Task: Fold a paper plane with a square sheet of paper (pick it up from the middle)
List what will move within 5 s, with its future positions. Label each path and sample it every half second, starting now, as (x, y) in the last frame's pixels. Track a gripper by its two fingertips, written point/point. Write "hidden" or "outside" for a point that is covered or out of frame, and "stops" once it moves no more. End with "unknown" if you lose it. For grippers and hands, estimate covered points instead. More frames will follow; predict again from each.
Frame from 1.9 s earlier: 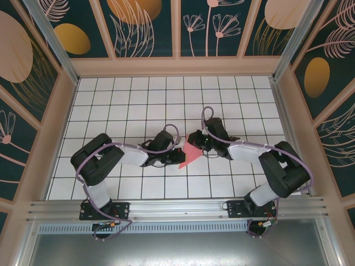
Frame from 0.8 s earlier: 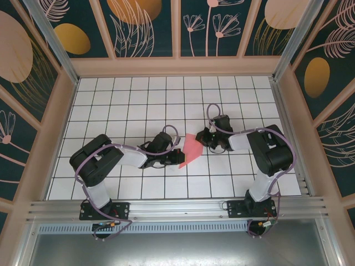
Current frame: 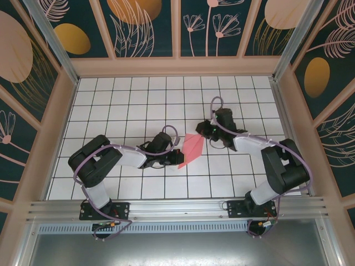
robot's left gripper: (183, 160)/(184, 160) (183, 160)/(183, 160) (187, 153)/(187, 153) (183, 162)/(183, 162) (175, 170)/(176, 170) (184, 156)/(184, 156) (180, 160)/(180, 160) (180, 160)/(180, 160) (179, 161)/(180, 161) stops
robot's right gripper: (197, 128)/(197, 129) (188, 147)/(189, 147) (188, 146)/(188, 146) (188, 146)/(188, 146) (188, 146)/(188, 146) (188, 146)/(188, 146) (188, 145)/(188, 145) (182, 149)/(183, 149) (195, 139)/(195, 139) (201, 131)/(202, 131) (197, 136)/(202, 140)

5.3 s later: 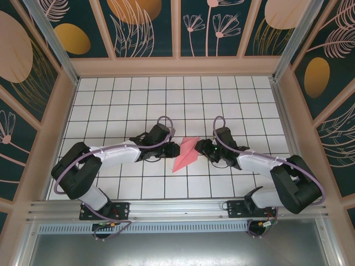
pink folded paper: (186, 152) (186, 152) (186, 152) (186, 152) (185, 152) (184, 151) (183, 151) (183, 150) (181, 147) (194, 135) (176, 143)
robot's left gripper: (175, 152)/(179, 152) (174, 152)/(179, 152) (174, 153)/(179, 153) (174, 155)/(180, 155) (174, 155)/(179, 155) (174, 155)/(179, 155) (174, 155)/(178, 155) (174, 155)/(178, 155) (171, 153)/(176, 153) (142, 139)/(150, 137) (127, 141)/(135, 137)
robot's right gripper: (196, 147)/(202, 152) (195, 150)/(200, 155) (194, 152)/(200, 156) (193, 152)/(199, 157) (192, 152)/(198, 157) (189, 148)/(194, 153) (183, 144)/(189, 149) (182, 144)/(186, 146) (182, 142)/(183, 142) (196, 118)/(196, 118) (164, 139)/(172, 136)

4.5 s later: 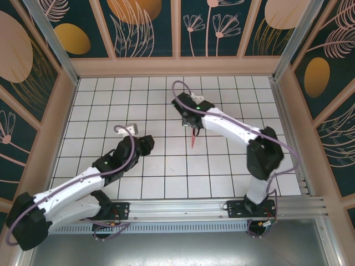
pink folded paper: (194, 135) (176, 143) (169, 141) (170, 142) (176, 148) stops
robot's left gripper: (143, 139)/(151, 137) (127, 141)/(135, 137) (131, 145)/(139, 141) (136, 149)/(145, 145) (148, 148)/(158, 145) (157, 148)/(166, 145) (158, 150)/(168, 146) (159, 151)/(169, 147) (163, 150)/(172, 145) (166, 149)/(174, 144) (170, 144)/(175, 140)
robot's right gripper: (195, 118)/(196, 118) (164, 138)/(172, 136) (173, 125)/(177, 127) (172, 134)/(174, 135) (180, 142)/(181, 143) (176, 140)/(177, 140) (178, 151)/(178, 151) (183, 155)/(184, 155) stops

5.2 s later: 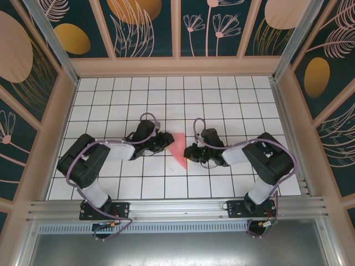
robot's left gripper: (171, 143)/(174, 140) (170, 144)/(173, 141) (172, 142)/(172, 142) (172, 139)/(172, 139) (172, 139)/(172, 139) (172, 139)/(172, 139) (172, 139)/(172, 139) (172, 140)/(172, 139) (172, 140)/(172, 139) (158, 139)/(164, 132) (149, 140)/(157, 133)
robot's right gripper: (184, 155)/(184, 155) (184, 155)/(184, 155) (183, 154)/(185, 155) (178, 150)/(185, 149) (176, 157)/(182, 153) (178, 158)/(183, 154) (177, 160)/(183, 154) (179, 156)/(184, 153) (181, 154)/(182, 154) (182, 155)/(182, 154) (178, 155)/(179, 154)

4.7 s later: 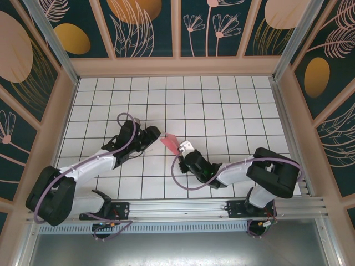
robot's left gripper: (151, 139)/(159, 132) (150, 142)/(158, 134) (151, 143)/(159, 136) (153, 144)/(161, 137) (159, 146)/(167, 139) (161, 148)/(166, 144) (163, 145)/(164, 145) (163, 145)/(164, 145) (163, 145)/(164, 145) (158, 145)/(163, 142) (151, 139)/(158, 134)
robot's right gripper: (181, 153)/(181, 153) (178, 156)/(178, 156) (177, 159)/(177, 159) (175, 160)/(176, 160) (175, 161)/(175, 161) (175, 160)/(175, 160) (174, 163)/(177, 161) (175, 162)/(177, 161) (175, 160)/(176, 160) stops

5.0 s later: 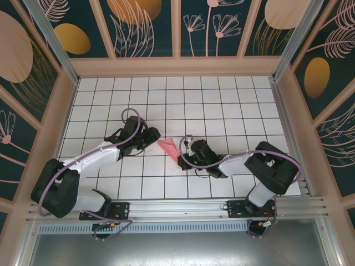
robot's left gripper: (151, 139)/(158, 134) (155, 145)/(160, 142) (162, 146)/(166, 143) (170, 147)/(174, 145) (170, 148)/(174, 145) (164, 146)/(169, 143) (167, 147)/(172, 144) (169, 149)/(172, 146) stops

